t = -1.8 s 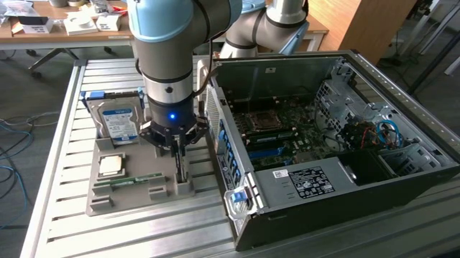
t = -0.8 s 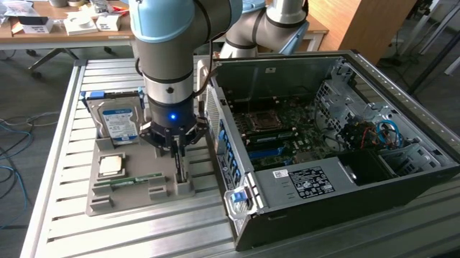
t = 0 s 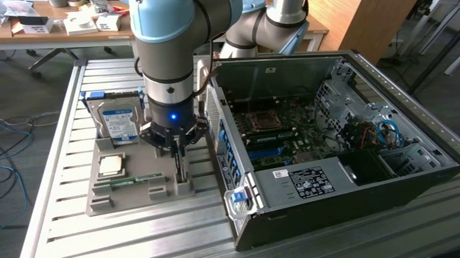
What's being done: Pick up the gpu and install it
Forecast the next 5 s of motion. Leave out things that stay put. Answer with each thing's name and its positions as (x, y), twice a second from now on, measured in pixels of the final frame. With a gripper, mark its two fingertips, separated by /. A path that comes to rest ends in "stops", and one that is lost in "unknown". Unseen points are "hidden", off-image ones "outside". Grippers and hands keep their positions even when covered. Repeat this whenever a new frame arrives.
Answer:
graphics card: (178, 157) (178, 155) (178, 154) (178, 152) (178, 150) (177, 140) (176, 131) (175, 125) (175, 118) (174, 112) (174, 105)
gripper: (163, 162)/(155, 162) (163, 161)/(155, 162) (163, 159)/(154, 160) (162, 157)/(154, 158) (162, 154)/(154, 155) (162, 144)/(153, 145) (161, 136)/(152, 136) (161, 130)/(151, 131) (160, 124)/(151, 124) (160, 117)/(150, 117) (160, 109)/(149, 110)

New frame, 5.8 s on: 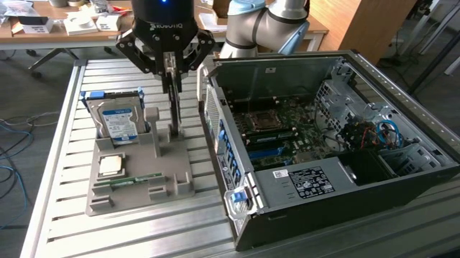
graphics card: (173, 95) (172, 92) (172, 90) (176, 90) (180, 89) (187, 88) (195, 87) (204, 86) (215, 85) (228, 83) (240, 82)
gripper: (159, 100)/(148, 101) (159, 97)/(148, 97) (159, 96)/(148, 97) (160, 96)/(149, 96) (166, 95)/(155, 96) (173, 94)/(162, 95) (182, 94)/(171, 94) (191, 93)/(181, 93) (202, 92)/(192, 92) (212, 91)/(203, 91) (227, 89)/(217, 90)

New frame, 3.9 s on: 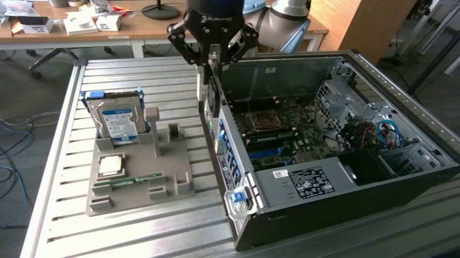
graphics card: (213, 85) (225, 84) (238, 82) (250, 81) (262, 80) (272, 79) (280, 78) (288, 76) (296, 75) (301, 74) (304, 73)
gripper: (200, 92)/(190, 92) (210, 91)/(201, 91) (223, 90)/(213, 90) (239, 88)/(230, 88) (251, 87)/(242, 87) (262, 86)/(254, 86) (273, 85)/(264, 85) (281, 84)/(273, 85) (289, 84)/(281, 84) (296, 83)/(288, 84) (301, 83)/(294, 83)

